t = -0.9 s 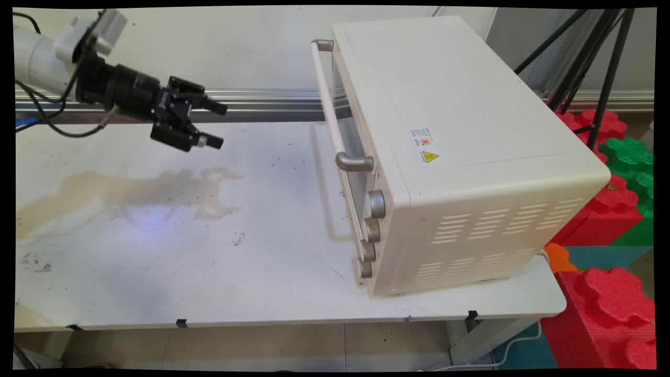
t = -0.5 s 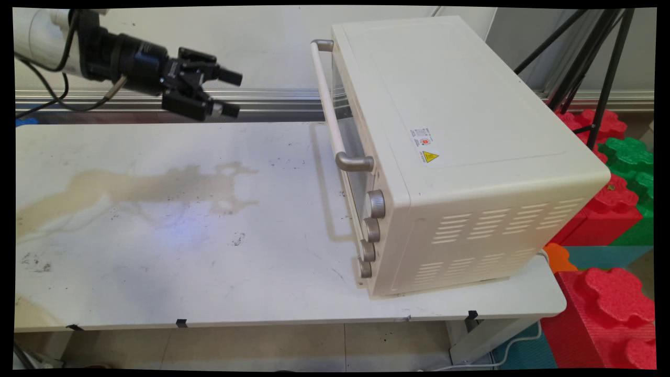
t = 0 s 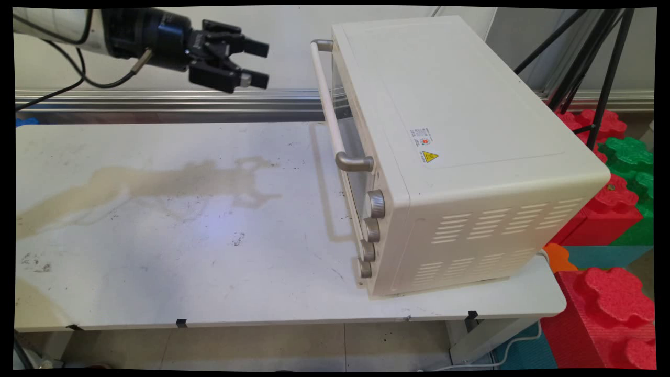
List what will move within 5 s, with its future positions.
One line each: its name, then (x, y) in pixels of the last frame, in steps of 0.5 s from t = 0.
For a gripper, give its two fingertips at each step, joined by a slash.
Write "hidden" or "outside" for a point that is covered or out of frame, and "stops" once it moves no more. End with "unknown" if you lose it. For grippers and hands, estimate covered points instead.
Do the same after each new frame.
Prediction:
glass oven door with handle: (347, 140) (347, 140) (347, 140) (347, 140) (347, 140) (347, 140) (343, 141) (335, 143) (325, 147) (312, 152) (301, 157)
black robot gripper: (268, 50)/(267, 82) (299, 44)/(302, 76) (319, 51)/(322, 79) (333, 69)/(332, 78) (337, 80)/(336, 87) (342, 93)/(339, 100) (340, 100)/(336, 106) (329, 108)/(326, 115) (312, 117)/(309, 124) (290, 132)/(287, 138) (271, 146)/(267, 152)

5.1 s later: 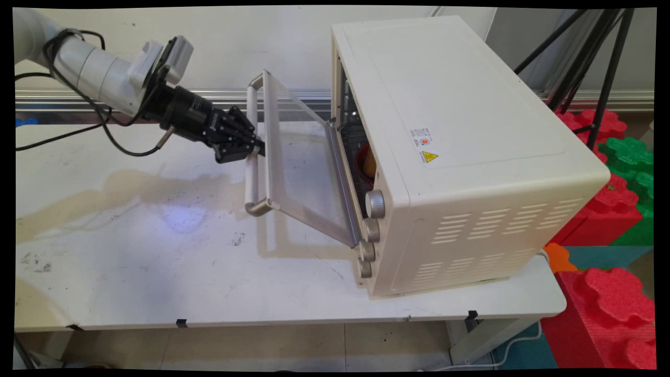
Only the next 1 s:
glass oven door with handle: (299, 158) (293, 166) (290, 177)
black robot gripper: (268, 148)/(265, 154) (253, 162)/(250, 169) (242, 181)/(239, 187)

